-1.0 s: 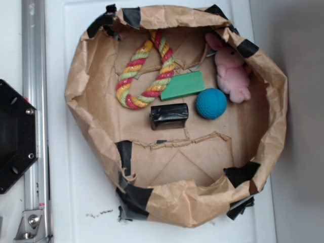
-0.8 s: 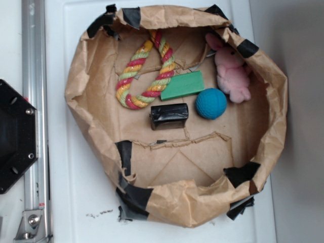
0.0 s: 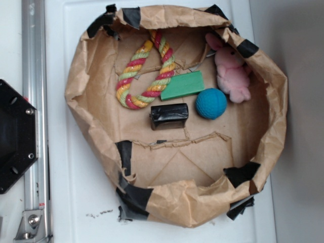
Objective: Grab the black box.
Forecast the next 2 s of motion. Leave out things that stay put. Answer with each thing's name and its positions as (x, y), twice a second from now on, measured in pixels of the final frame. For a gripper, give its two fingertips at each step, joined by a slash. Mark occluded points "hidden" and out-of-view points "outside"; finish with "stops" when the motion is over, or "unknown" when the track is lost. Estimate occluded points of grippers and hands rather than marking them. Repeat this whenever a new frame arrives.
black robot gripper: outside (92, 158)/(89, 86) (145, 151)/(142, 84) (163, 145)/(161, 88) (170, 141)/(169, 92)

